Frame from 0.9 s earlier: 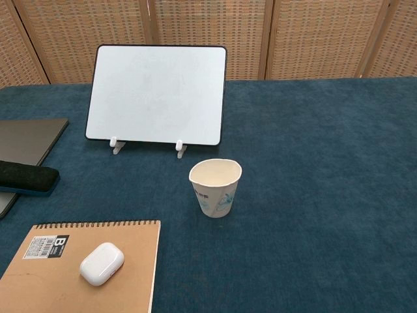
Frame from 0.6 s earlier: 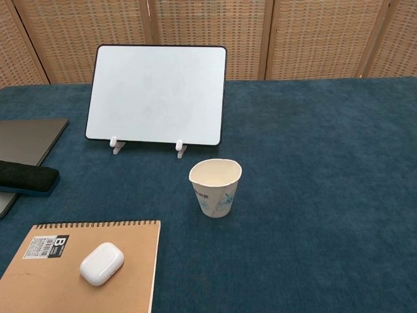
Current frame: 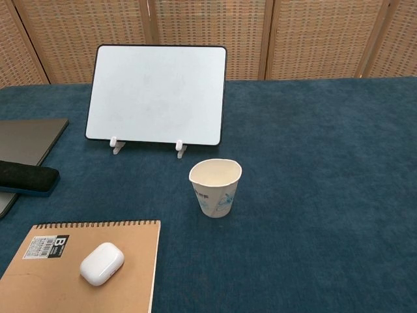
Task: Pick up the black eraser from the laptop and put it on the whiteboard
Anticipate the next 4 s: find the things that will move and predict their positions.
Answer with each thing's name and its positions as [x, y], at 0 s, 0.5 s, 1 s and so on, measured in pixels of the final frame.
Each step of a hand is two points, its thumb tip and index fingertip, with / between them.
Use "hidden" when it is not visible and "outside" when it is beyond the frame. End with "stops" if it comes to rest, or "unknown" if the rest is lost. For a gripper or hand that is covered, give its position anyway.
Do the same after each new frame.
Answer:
black eraser: [24, 178] [24, 178] [24, 178] [25, 171] [42, 120] [89, 66] [105, 86] [116, 100] [116, 102]
five-fingered robot hand: outside [7, 196]/[51, 142] [18, 197]/[49, 160] [23, 185]/[38, 157] [45, 136]/[53, 105] [94, 80]/[92, 47] [110, 100]/[110, 69] [119, 103]/[120, 59] [119, 91]/[119, 24]

